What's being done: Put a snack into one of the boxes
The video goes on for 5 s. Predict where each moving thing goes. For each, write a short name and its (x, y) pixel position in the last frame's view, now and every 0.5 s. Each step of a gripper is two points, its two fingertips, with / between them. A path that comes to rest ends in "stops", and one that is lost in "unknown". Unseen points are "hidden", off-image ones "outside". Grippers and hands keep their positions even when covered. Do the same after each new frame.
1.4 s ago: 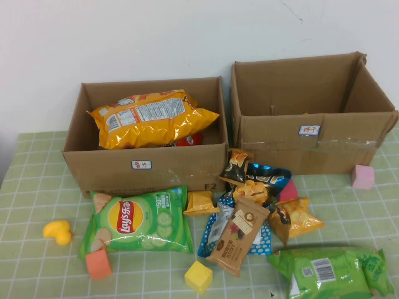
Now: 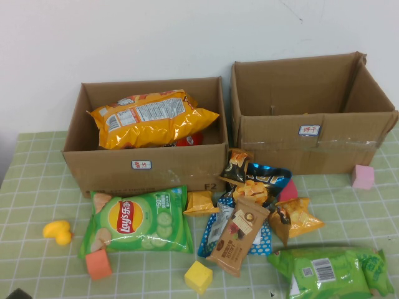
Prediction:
green Lay's chip bag: (138, 222) (138, 222) (138, 222) (138, 221) (138, 217) (138, 217) (122, 183) (116, 82) (131, 89) (142, 94) (138, 90)
robot's left gripper: (9, 293)/(9, 293) (6, 253)/(6, 253) (37, 207)/(51, 215) (87, 207)/(117, 220) (97, 210)/(127, 217) (113, 212)/(118, 213) (99, 168)/(99, 168) (92, 76)/(93, 77) (131, 104)/(131, 104) (99, 103)/(115, 108) (27, 26)/(37, 31)

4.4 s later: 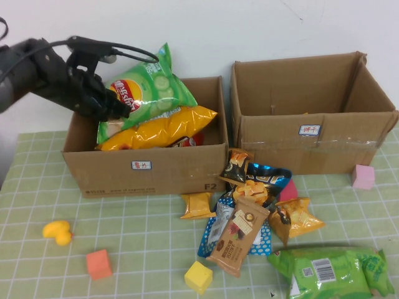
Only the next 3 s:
robot's left gripper: (111, 110)/(118, 112) (38, 45)/(61, 55) outside outside outside outside outside

